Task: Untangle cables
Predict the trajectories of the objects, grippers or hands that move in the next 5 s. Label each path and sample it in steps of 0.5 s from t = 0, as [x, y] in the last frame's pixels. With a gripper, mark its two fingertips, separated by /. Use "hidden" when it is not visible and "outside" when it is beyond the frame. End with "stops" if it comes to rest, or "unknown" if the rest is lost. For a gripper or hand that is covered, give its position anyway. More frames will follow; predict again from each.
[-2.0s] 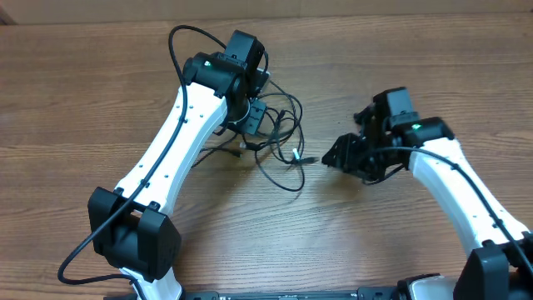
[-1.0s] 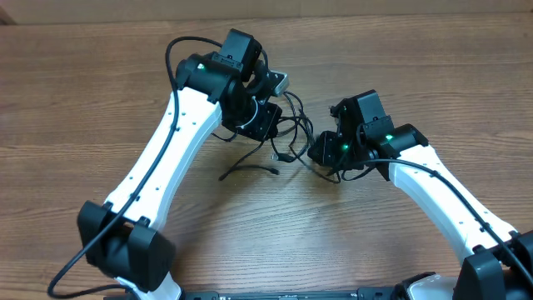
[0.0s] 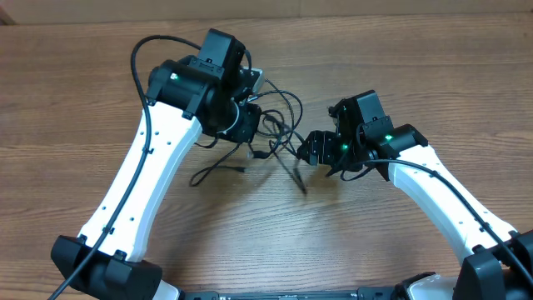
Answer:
tangled black cables: [270, 138] [271, 142] [273, 143] [275, 145] [272, 142] [276, 147] [276, 150] [275, 152] [274, 153] [275, 156] [273, 152]
robot's left gripper: [247, 133]/[247, 133] [253, 140]/[253, 140] [254, 141]/[255, 141] [266, 140]/[266, 140] [258, 133]/[258, 133] [241, 130]/[263, 132] [230, 141]/[266, 147] [253, 135]/[279, 141] [265, 126]/[283, 130] [271, 135]/[284, 138] [278, 137]/[279, 137]
robot's right gripper: [300, 153]/[326, 156] [291, 150]/[312, 151] [286, 157]/[303, 152] [291, 159]/[298, 157] [296, 159]/[296, 159] [303, 158]/[304, 158] [304, 154]/[304, 154] [301, 155]/[301, 155] [295, 158]/[295, 158] stops

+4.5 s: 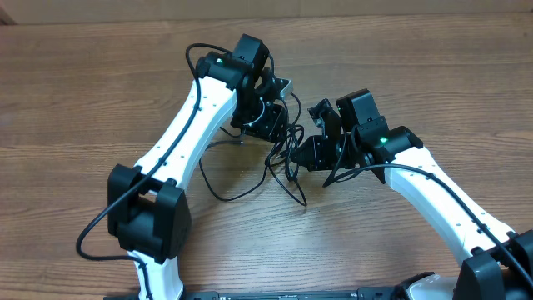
tangled black cables: [275, 156] [273, 152] [270, 147] [267, 142] [264, 137] [258, 142] [262, 137] [262, 138] [252, 142] [242, 146] [232, 150]
robot's left gripper: [271, 135]/[284, 138] [278, 137]/[279, 137] [281, 131]/[281, 131] [268, 109]/[268, 109] [241, 99]/[241, 99] [194, 109]/[194, 109] [172, 112]/[172, 112] [152, 112]/[152, 112] [144, 114]/[145, 114] stops
robot's right gripper: [295, 158]/[295, 158] [295, 158]/[295, 158] [297, 160]/[297, 160] [300, 161]/[300, 161] [300, 161]/[300, 161] [309, 160]/[309, 160] [321, 161]/[322, 161] [317, 155]/[341, 163] [312, 152]/[348, 166] [310, 151]/[346, 166] [289, 142]/[323, 151]

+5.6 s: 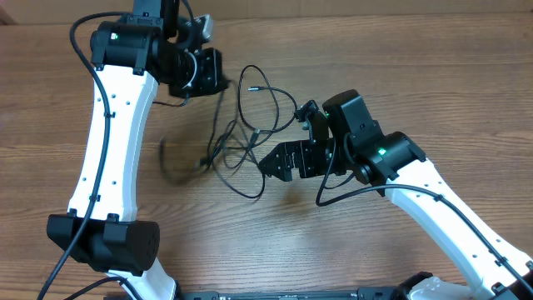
tangled black cables: [238, 138] [271, 88] [261, 97] [247, 111] [228, 136] [239, 137] [246, 139] [252, 137] [255, 140] [258, 144] [260, 145]
robot's left gripper: [230, 82]/[231, 82] [253, 31]/[254, 31] [252, 34]/[253, 34] [223, 49]/[223, 49] [203, 75]/[204, 75] [232, 82]/[232, 82] [241, 86]/[241, 86] [240, 85]/[240, 85] [172, 70]/[173, 70] [151, 71]/[154, 70] [166, 99]/[184, 93]
robot's right gripper: [264, 167]/[294, 161] [276, 157]/[302, 153] [296, 148]/[296, 148] [294, 149]/[303, 149] [263, 153]/[287, 144] [251, 168]/[270, 152] [257, 161]/[278, 143] [270, 153]/[270, 153] [297, 155]/[297, 155] [301, 148]/[301, 148] [274, 140]/[274, 140]

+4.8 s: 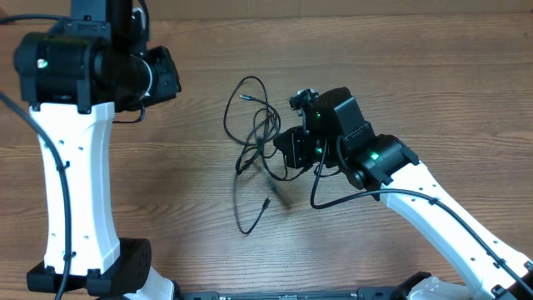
tangled black cables: [260, 147] [261, 142] [262, 137] [263, 132] [265, 132] [267, 133] [267, 129] [270, 134] [268, 139] [267, 149] [265, 157]
robot's left gripper: [165, 90]/[174, 86] [173, 106]/[195, 99] [197, 105]/[224, 101] [224, 114]/[245, 117] [237, 115]/[255, 123] [240, 117]/[255, 127] [247, 111]/[249, 113] [235, 100]/[257, 114] [230, 96]/[256, 113] [211, 90]/[248, 102] [212, 95]/[247, 102]
robot's right gripper: [277, 142]/[277, 142] [272, 118]/[272, 118] [280, 112]/[280, 112] [281, 96]/[281, 96] [283, 94]/[283, 94] [286, 85]/[286, 85] [285, 86]/[285, 86] [280, 93]/[280, 93] [278, 97]/[278, 97] [279, 109]/[280, 110] [282, 122]/[282, 122]

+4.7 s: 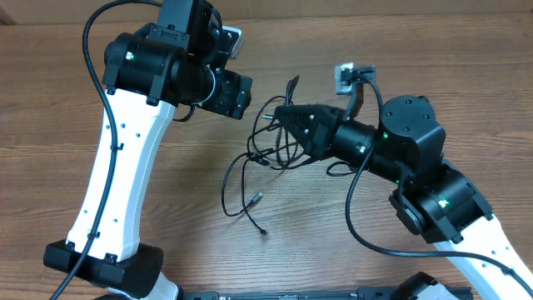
tangled black cables: [266, 153] [265, 159] [263, 165] [262, 170] [262, 168] [262, 167] [262, 167] [261, 167] [254, 167] [249, 169] [254, 180]
robot's left gripper: [211, 91]/[247, 100] [215, 99]/[249, 104] [213, 107]/[246, 111] [211, 108]/[246, 111] [211, 108]/[246, 112] [210, 111]/[245, 114] [210, 111]/[245, 114] [210, 111]/[246, 114] [213, 111]/[247, 115] [223, 111]/[254, 117] [224, 111]/[255, 117]
robot's right gripper: [280, 113]/[280, 113] [275, 126]/[275, 126] [270, 138]/[295, 137] [269, 145]/[306, 140] [289, 164]/[329, 167] [287, 182]/[317, 189] [283, 185]/[305, 192] [286, 191]/[288, 192] [280, 170]/[280, 171] [276, 154]/[276, 154] [266, 161]/[266, 161]

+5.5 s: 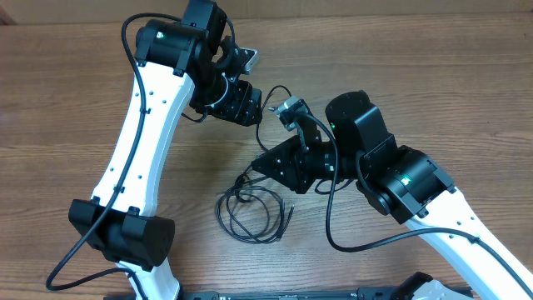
tangled black cables: [256, 197] [262, 190] [263, 188] [263, 188] [263, 189] [265, 185] [272, 143] [265, 154] [260, 163] stops
robot's left gripper: [231, 112]/[259, 119] [225, 112]/[255, 118] [214, 113]/[247, 116] [213, 113]/[247, 116] [213, 113]/[247, 116] [217, 113]/[243, 115] [217, 113]/[243, 115] [231, 114]/[255, 119] [246, 116]/[269, 123] [253, 116]/[273, 121] [262, 120]/[278, 126]
robot's right gripper: [256, 166]/[261, 161] [269, 173]/[291, 167] [283, 184]/[315, 187] [286, 181]/[305, 184] [291, 190]/[306, 194] [291, 176]/[291, 176] [275, 131]/[275, 131] [257, 141]/[257, 141] [247, 142]/[247, 142] [243, 136]/[243, 136] [241, 128]/[241, 128]

